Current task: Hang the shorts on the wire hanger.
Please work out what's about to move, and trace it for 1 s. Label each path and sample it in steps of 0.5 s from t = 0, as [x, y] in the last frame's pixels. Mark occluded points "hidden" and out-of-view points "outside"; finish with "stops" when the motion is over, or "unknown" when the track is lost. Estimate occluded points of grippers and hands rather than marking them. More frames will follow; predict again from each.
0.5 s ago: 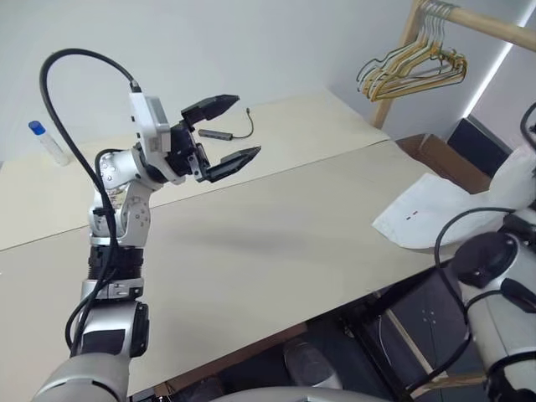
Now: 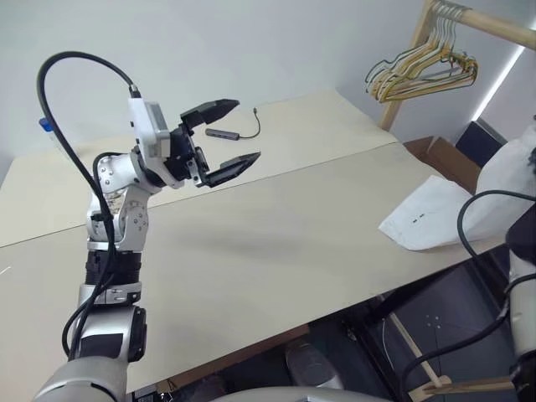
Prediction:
white shorts: [470, 203] [474, 211] [477, 221]

